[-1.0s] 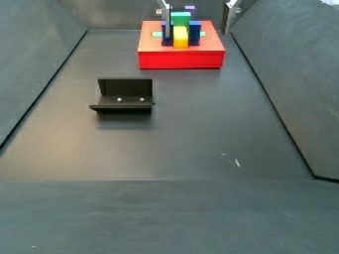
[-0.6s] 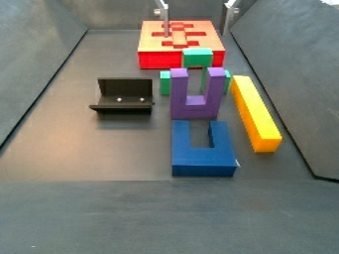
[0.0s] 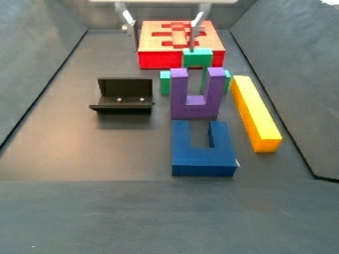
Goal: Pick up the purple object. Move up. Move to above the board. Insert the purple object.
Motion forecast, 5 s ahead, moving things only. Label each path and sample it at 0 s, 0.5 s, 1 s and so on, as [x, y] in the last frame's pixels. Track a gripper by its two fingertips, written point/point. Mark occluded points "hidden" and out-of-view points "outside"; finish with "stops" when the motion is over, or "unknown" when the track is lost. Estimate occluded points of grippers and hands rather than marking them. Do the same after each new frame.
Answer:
purple U-shaped block: [197, 94] [197, 94] [197, 94] [197, 94] [197, 94] [194, 92] [193, 90] [192, 88] [192, 82] [193, 68] [200, 21]
gripper: [137, 47]/[188, 49] [137, 60]/[183, 57] [145, 64]/[190, 60] [148, 73]/[192, 69] [152, 81]/[194, 77] [153, 88]/[194, 84] [164, 85]/[182, 84] [163, 83]/[181, 82] [163, 82]/[181, 80] [161, 61]/[181, 59] outside

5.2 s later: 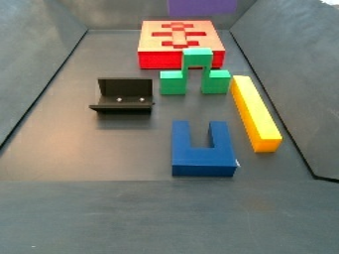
purple U-shaped block: [202, 2] hidden hidden hidden hidden hidden [175, 2] [173, 3] [173, 5] [175, 8] [177, 11]
gripper: outside outside outside outside outside outside outside outside outside outside [156, 1]/[168, 1]

